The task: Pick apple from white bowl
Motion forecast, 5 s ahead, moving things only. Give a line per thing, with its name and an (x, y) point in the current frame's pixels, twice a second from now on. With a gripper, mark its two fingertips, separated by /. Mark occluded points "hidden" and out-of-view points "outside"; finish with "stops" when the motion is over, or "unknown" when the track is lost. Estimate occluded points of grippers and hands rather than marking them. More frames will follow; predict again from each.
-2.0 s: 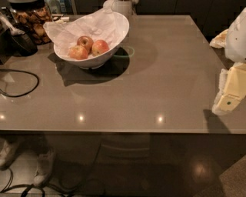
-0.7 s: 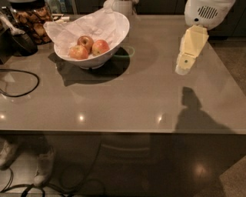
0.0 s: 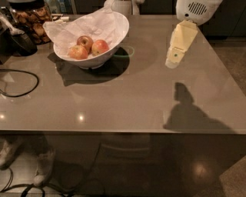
robot gripper: (171, 66)/(174, 46) (157, 55)/(160, 38) (145, 48)/(148, 32) (136, 44)/(139, 27) (127, 40)/(131, 24) (117, 33)/(121, 18) (109, 30)/(113, 15) (102, 29)/(107, 15) (98, 32)/(103, 18) (96, 36)/(101, 23) (94, 39)/(99, 26)

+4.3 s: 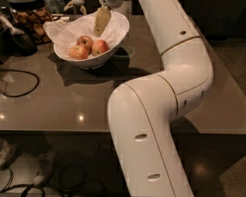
robot gripper: (96, 35)/(101, 22) (95, 38)/(100, 25) (93, 41)/(98, 28) (92, 45)/(97, 31) (93, 49)/(98, 35) (94, 52)/(99, 38) (94, 53)/(99, 39) (95, 55)/(100, 40) (96, 55)/(101, 42) (97, 56)/(102, 43) (98, 57)/(102, 45)

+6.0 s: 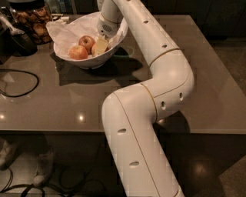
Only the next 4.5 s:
red-yellow apple: (100, 50) (100, 49) (98, 46) (94, 42) (91, 38) (87, 34) (83, 28) (82, 25) (82, 23) (83, 20)
robot gripper: (98, 56)/(102, 47) (97, 55)/(101, 46) (94, 52)/(99, 43) (91, 48)/(96, 39) (87, 44)/(93, 35) (84, 39)/(89, 30) (80, 33)/(85, 24) (78, 30)/(83, 22) (78, 28)/(84, 20) (79, 26)/(85, 17)

